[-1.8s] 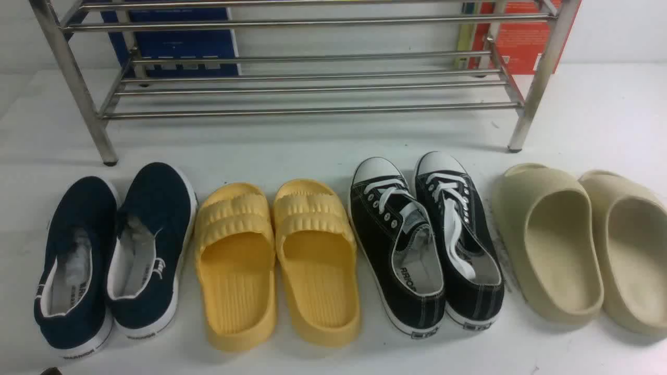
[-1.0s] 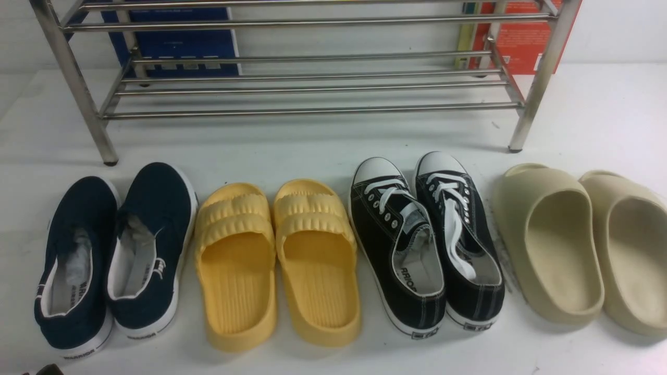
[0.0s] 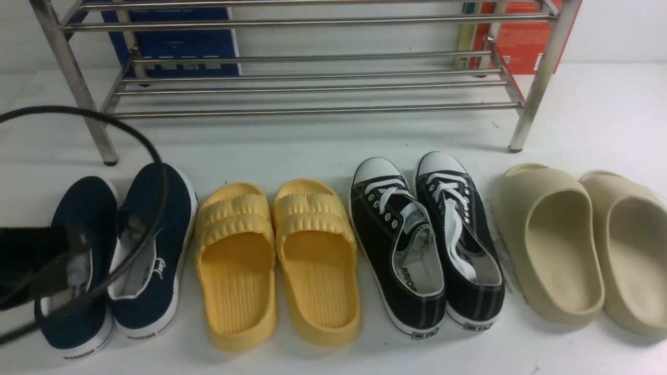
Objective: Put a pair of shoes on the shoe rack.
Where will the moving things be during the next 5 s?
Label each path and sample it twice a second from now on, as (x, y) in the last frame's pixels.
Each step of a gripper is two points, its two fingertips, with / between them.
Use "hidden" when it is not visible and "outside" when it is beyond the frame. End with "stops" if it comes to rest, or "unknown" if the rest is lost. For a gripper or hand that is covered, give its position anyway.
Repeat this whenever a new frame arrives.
navy slip-on shoe: (79, 266) (79, 266) (79, 266) (79, 266) (67, 237) (68, 209) (114, 153) (160, 96) (161, 88) stops
robot's left gripper: (55, 281)/(55, 281) (88, 266)/(88, 266) (69, 274)/(87, 270) (82, 296)/(104, 291) (64, 284)/(66, 283) (87, 231)/(88, 231) (149, 151)/(150, 151) (172, 109)/(173, 109) (171, 107)/(172, 107) (167, 104)/(169, 105) (140, 79)/(167, 81)

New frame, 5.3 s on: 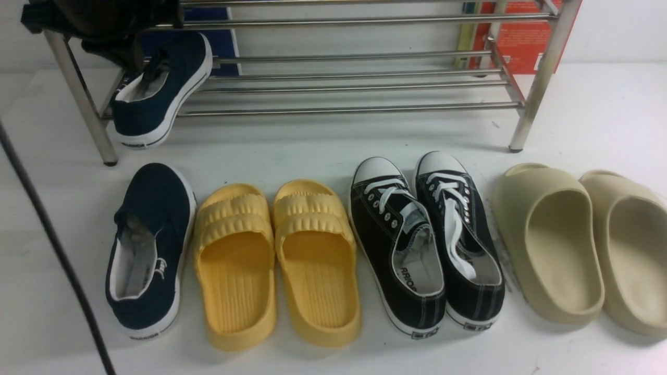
navy slip-on shoe: (152, 249) (152, 249) (152, 249) (152, 249) (152, 249) (152, 249) (152, 250) (144, 251) (133, 227) (228, 155) (239, 86)
robot's left gripper: (140, 64)/(140, 64) (131, 175)/(131, 175) (139, 140)/(139, 140) (159, 136)/(159, 137) (160, 166)/(160, 166) (140, 279)/(149, 278) (131, 287)/(167, 281) (164, 300)/(166, 299) (143, 244)/(146, 244) (236, 167)/(238, 167) (246, 108)/(248, 109)

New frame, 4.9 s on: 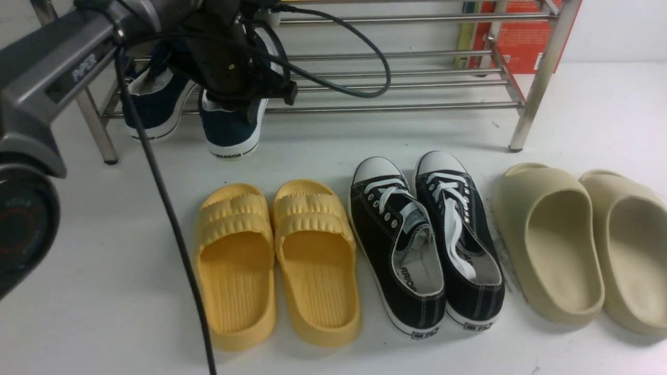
navy slip-on shoe: (241, 89) (232, 77) (236, 76) (246, 73) stops
robot's left gripper: (245, 113)/(247, 114) (239, 102)/(240, 102) (243, 102)/(245, 102) (257, 92)/(258, 92) (255, 92)/(256, 93) (247, 89)/(256, 92) (220, 43)/(240, 46) (232, 141)/(232, 141) (239, 136)/(239, 136) (239, 129)/(239, 129) (205, 159)/(205, 159)

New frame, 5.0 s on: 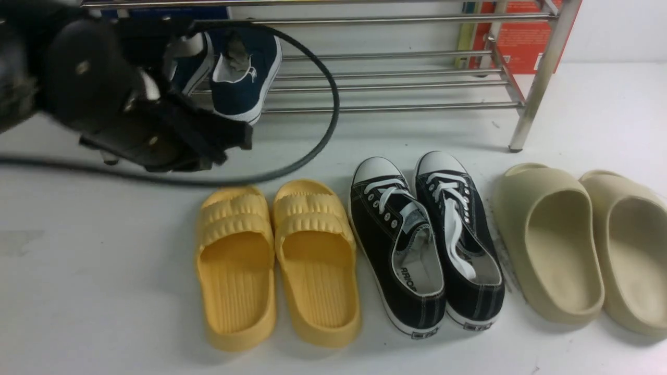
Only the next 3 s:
robot's left gripper: (205, 159)/(205, 159) (137, 253)/(137, 253) (100, 279)/(100, 279) (3, 318)/(3, 318) outside stops

